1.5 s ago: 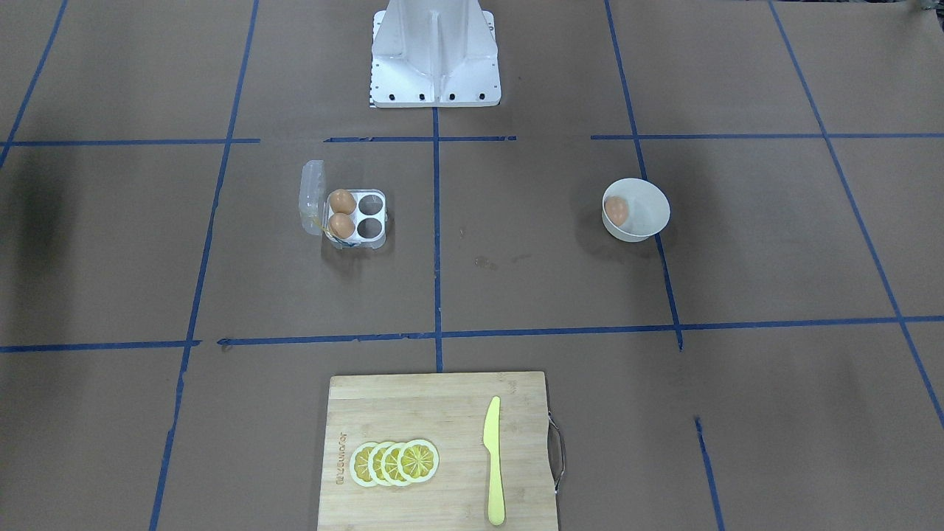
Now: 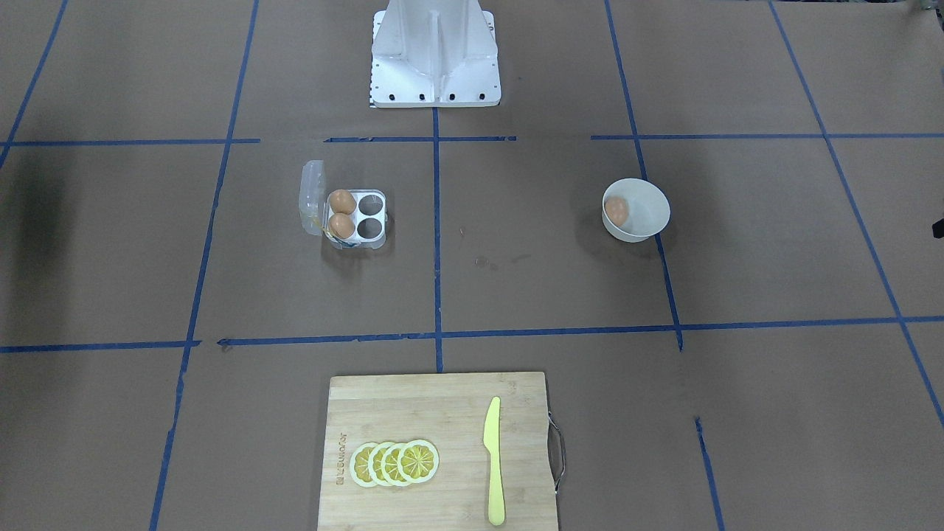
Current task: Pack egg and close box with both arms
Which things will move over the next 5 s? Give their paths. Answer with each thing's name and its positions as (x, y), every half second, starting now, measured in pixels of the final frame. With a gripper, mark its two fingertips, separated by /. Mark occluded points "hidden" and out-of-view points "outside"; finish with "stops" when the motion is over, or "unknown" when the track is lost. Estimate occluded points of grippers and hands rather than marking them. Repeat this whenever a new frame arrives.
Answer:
robot's left gripper: outside/(936, 231) (816, 238)/(766, 218) (703, 210)/(661, 198) (665, 200)/(631, 193) (649, 204)/(618, 197) (647, 210)/(617, 203) (640, 211)/(610, 205) (638, 212)/(609, 206) (636, 214)/(609, 208) (630, 213)/(611, 209) (639, 215)/(619, 210)

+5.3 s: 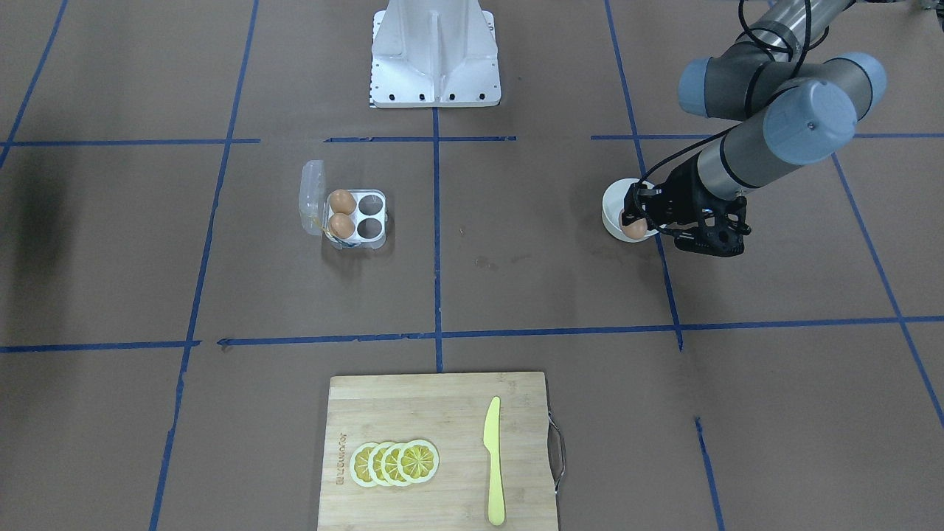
brown egg: (634, 227) (537, 217) (441, 208) (384, 203) (367, 200) stops
robot's left gripper: (645, 225)/(623, 221) (546, 214)/(523, 210) (457, 208)/(435, 202) (397, 205)/(375, 197) (377, 202)/(355, 193) (377, 202)/(355, 193) (389, 206)/(349, 190) (417, 219)/(367, 201) (548, 252)/(497, 232) (658, 286)/(600, 264) (689, 295)/(628, 271)
robot's right gripper: outside outside outside outside outside outside outside (2, 302)/outside (158, 288)/(108, 295) (261, 232)/(234, 236) (292, 222)/(292, 222)

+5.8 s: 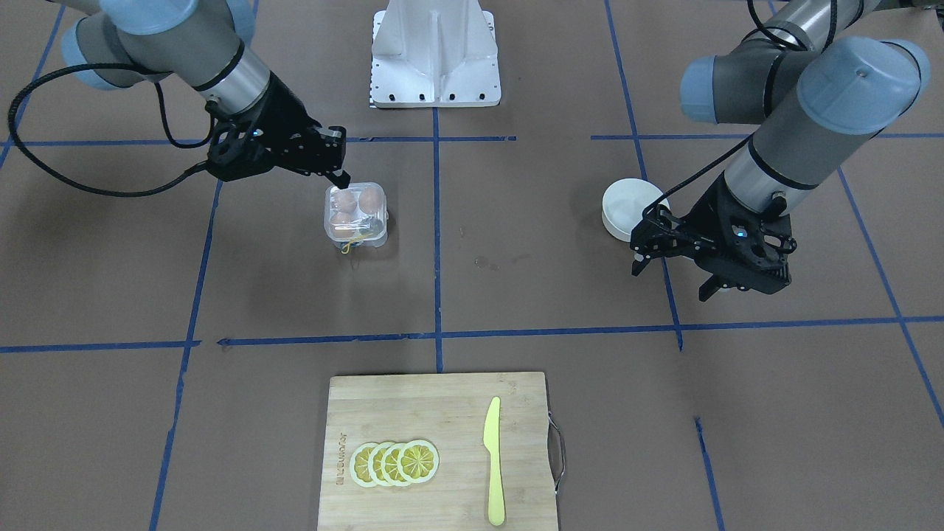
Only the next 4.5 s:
robot's left gripper: (699, 295)/(638, 272) (805, 301)/(741, 278) outside/(936, 272) outside outside outside outside outside outside outside
robot's right gripper: (350, 192)/(350, 192) (191, 236)/(173, 236) outside outside outside outside outside outside outside outside

